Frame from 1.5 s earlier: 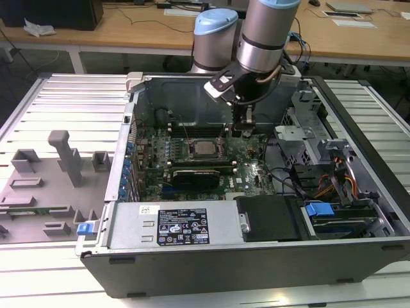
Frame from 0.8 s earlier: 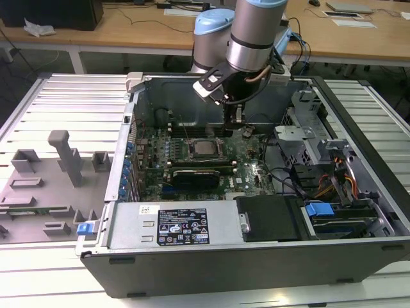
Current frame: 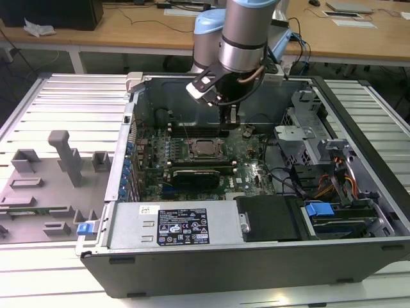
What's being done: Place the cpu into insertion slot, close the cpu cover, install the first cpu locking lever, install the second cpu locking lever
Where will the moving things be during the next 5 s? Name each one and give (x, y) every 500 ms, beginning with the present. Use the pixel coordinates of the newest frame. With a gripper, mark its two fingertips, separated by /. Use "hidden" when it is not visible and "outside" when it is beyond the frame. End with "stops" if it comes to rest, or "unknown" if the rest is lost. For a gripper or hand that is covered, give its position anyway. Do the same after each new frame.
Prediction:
gripper: (224, 136)/(224, 136) (219, 137)/(219, 136) (216, 138)/(216, 138) (213, 141)/(213, 141) (207, 143)/(207, 143) stops

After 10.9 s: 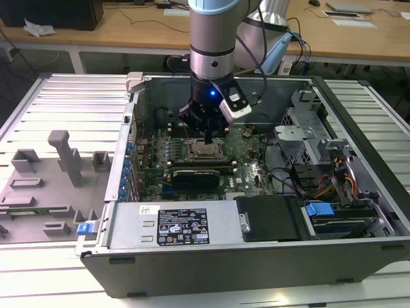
gripper: (209, 142)/(208, 142) (209, 141)/(208, 141) (209, 138)/(209, 138) (209, 137)/(209, 137) (207, 137)/(206, 137) (195, 136)/(195, 136) (185, 136)/(185, 136) (179, 136)/(179, 136) (177, 132)/(176, 132) (176, 124)/(176, 124) (177, 122)/(176, 122)

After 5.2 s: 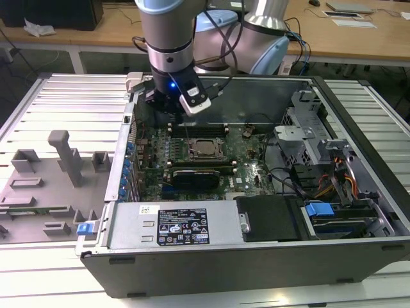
metal CPU locking lever: (186, 128) (190, 130) (194, 131) (197, 132) (201, 133) stops
gripper: (179, 122)/(179, 122) (189, 122)/(189, 122) (202, 122)/(202, 122) (205, 122)/(204, 122) (207, 123)/(206, 123) (209, 123)/(209, 123) (208, 124)/(208, 124) (208, 126)/(208, 126) stops

